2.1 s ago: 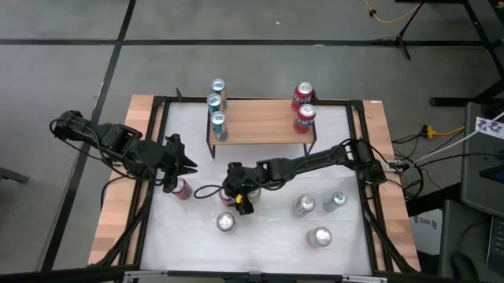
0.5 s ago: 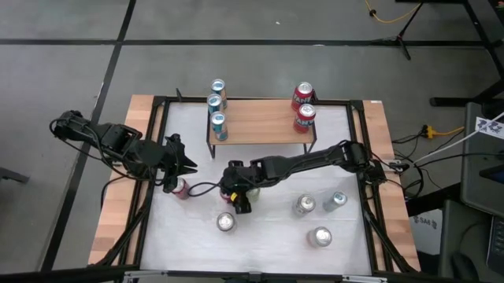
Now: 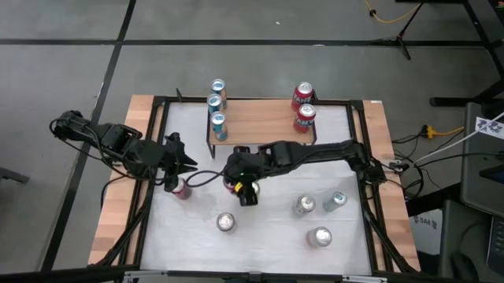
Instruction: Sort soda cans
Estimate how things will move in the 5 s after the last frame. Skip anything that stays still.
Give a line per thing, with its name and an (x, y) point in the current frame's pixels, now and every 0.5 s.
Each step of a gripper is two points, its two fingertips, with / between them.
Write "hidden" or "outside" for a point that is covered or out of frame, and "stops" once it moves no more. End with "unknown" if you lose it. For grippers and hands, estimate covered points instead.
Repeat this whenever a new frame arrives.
red soda can: (232, 185) (260, 164) hidden (310, 145) (306, 137) (306, 133) (306, 133) (305, 131) stops
robot's right gripper: (232, 189)/(230, 172) (258, 170)/(259, 151) (285, 157)/(290, 140) (304, 147)/(312, 133) (301, 139)/(308, 125) (302, 135)/(309, 121) (302, 135)/(309, 121) (301, 133)/(308, 119) (302, 129)/(309, 115) stops

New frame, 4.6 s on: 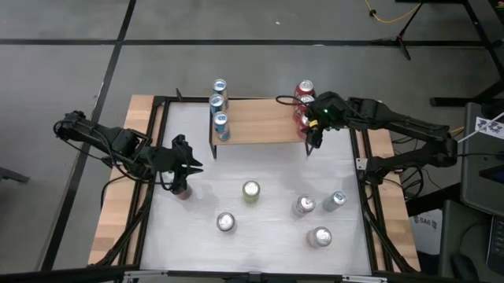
robot's left gripper: (203, 166)/(203, 170) (203, 166)/(203, 170) (203, 166)/(203, 170) (203, 166)/(203, 170) (203, 166)/(203, 170) (204, 166)/(204, 170) (213, 176)/(212, 181) (229, 183)/(227, 197) (234, 187)/(233, 202) stops
robot's right gripper: (302, 129)/(308, 115) (302, 129)/(308, 115) (302, 131)/(309, 114) (303, 131)/(312, 113) (309, 127)/(317, 108) (310, 137)/(315, 119) (306, 177)/(304, 156) (301, 204)/(296, 181) (318, 211)/(315, 187) (330, 204)/(336, 183) (333, 203)/(341, 184)

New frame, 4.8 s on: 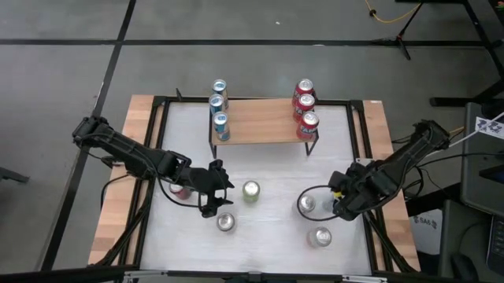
slim blue can: (335, 202) (335, 202) (335, 202) (334, 202) (333, 202) (325, 197) (307, 184) (289, 182) (286, 183) hidden hidden
robot's left gripper: (234, 188)/(233, 202) (234, 188)/(233, 202) (234, 188)/(233, 202) (234, 188)/(233, 202) (234, 188)/(233, 202) (234, 188)/(233, 202) (235, 185)/(234, 200) (242, 181)/(242, 196) (247, 176)/(248, 190) (254, 181)/(256, 195) (254, 182)/(256, 196)
robot's right gripper: (334, 202)/(342, 183) (333, 203)/(342, 185) (332, 203)/(342, 186) (330, 209)/(340, 192) (331, 208)/(340, 193) (329, 205)/(333, 194) (313, 186)/(314, 174) (291, 183)/(287, 170) (293, 188)/(287, 177) stops

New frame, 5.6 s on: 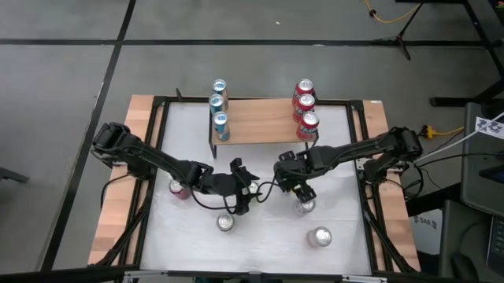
robot's left gripper: (260, 178)/(262, 192) (273, 176)/(275, 190) (277, 170)/(279, 174) (280, 172)/(280, 172) (281, 173)/(281, 173) (282, 177)/(282, 177) (282, 183)/(282, 183) (281, 191)/(281, 191) (280, 185)/(280, 185) (282, 179)/(282, 179) (281, 186)/(281, 186)
robot's right gripper: (293, 190)/(284, 173) (303, 190)/(298, 171) (305, 190)/(302, 171) (297, 189)/(296, 169) (295, 189)/(294, 170) (295, 186)/(294, 166) (296, 185)/(296, 165) (295, 184)/(295, 164) (297, 187)/(297, 168) stops

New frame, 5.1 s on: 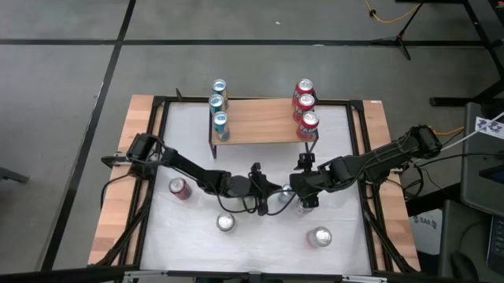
robot's left gripper: (281, 188)/(281, 188) (280, 196)/(280, 196) (279, 189)/(279, 189) (281, 181)/(281, 181) (281, 188)/(281, 188) (279, 196)/(279, 196) (276, 195)/(276, 195) (235, 163)/(235, 163) (214, 172)/(214, 172) stops
robot's right gripper: (295, 189)/(294, 170) (293, 187)/(293, 168) (297, 187)/(297, 167) (295, 193)/(294, 173) (293, 192)/(292, 172) (292, 189)/(291, 169) (291, 190)/(290, 169) (288, 205)/(284, 185) (284, 210)/(282, 190) stops

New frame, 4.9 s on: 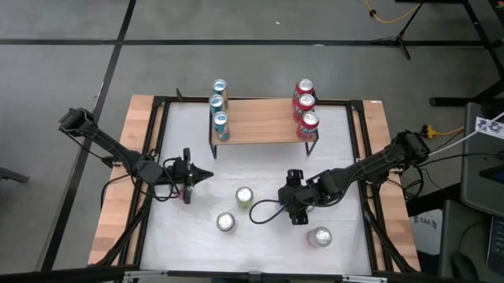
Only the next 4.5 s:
slim blue can: (287, 201) (283, 199) (258, 173) (259, 144) (260, 122) (263, 126) (262, 126) (259, 126) (254, 127) (250, 126)
robot's left gripper: (214, 174)/(214, 174) (214, 174)/(214, 174) (214, 174)/(214, 174) (217, 161)/(217, 161) (226, 156)/(226, 156) stops
robot's right gripper: (284, 209)/(283, 189) (279, 204)/(278, 192) (260, 175)/(260, 162) (256, 134)/(258, 122) (260, 123)/(263, 111) (263, 128)/(265, 116) (262, 128)/(264, 116) (262, 129)/(265, 115) (262, 130)/(265, 115) (259, 134)/(262, 120)

